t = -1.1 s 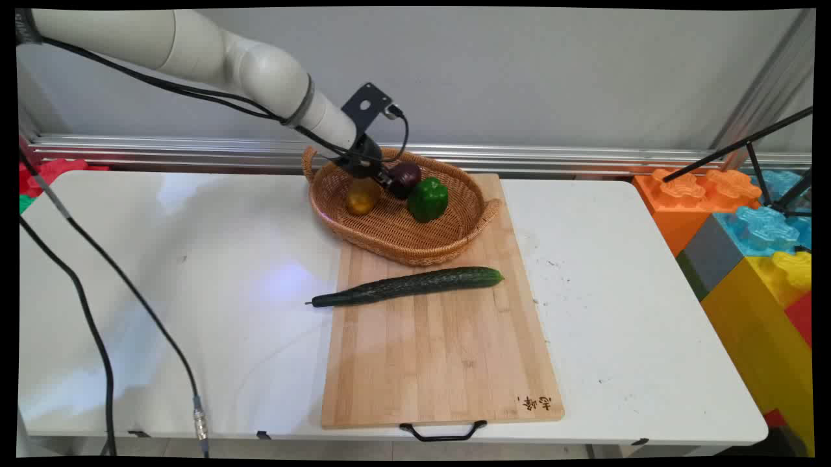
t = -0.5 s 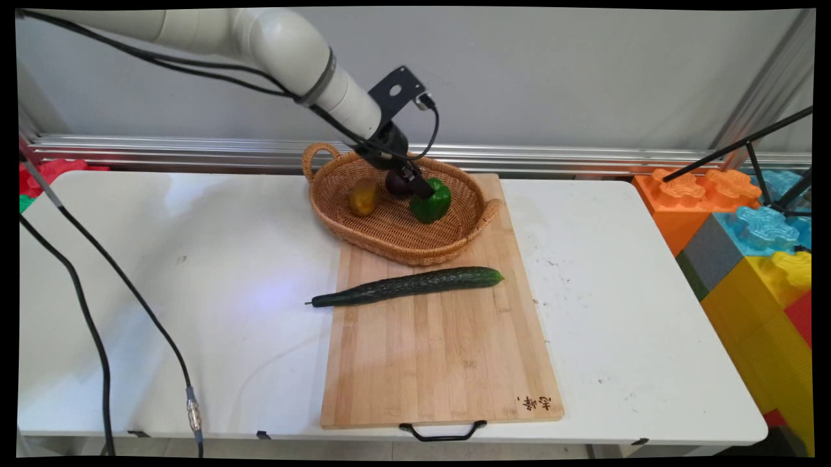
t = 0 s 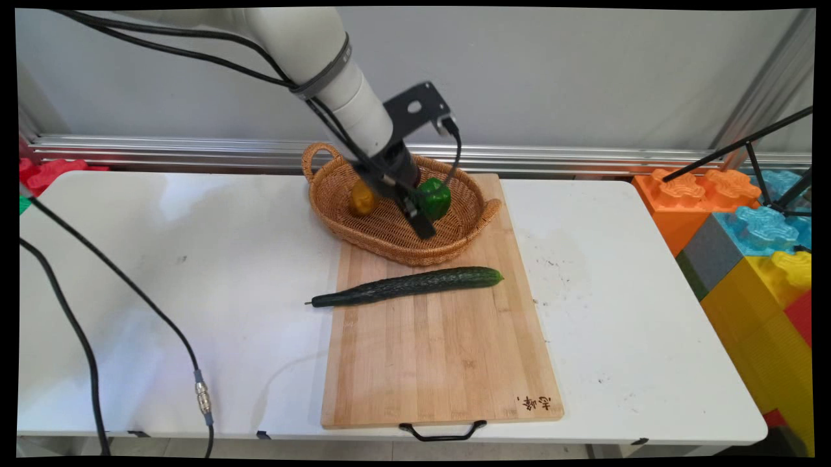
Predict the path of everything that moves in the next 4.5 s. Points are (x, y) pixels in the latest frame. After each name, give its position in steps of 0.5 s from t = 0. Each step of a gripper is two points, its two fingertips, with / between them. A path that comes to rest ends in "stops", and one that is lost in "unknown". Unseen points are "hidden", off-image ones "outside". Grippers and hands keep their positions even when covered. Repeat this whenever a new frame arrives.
green cucumber: (408, 284) (408, 284) (408, 284) (408, 284) (408, 284) (409, 285) (411, 277) (414, 239) (418, 201) (419, 180)
robot gripper: (428, 237)/(417, 206) (407, 281)/(397, 245) (397, 303)/(388, 268) (391, 311)/(383, 276) (385, 312)/(378, 280) (382, 306)/(377, 284) (382, 295)/(377, 275) (384, 255)/(378, 235) (385, 214)/(380, 195) (386, 192)/(380, 174)

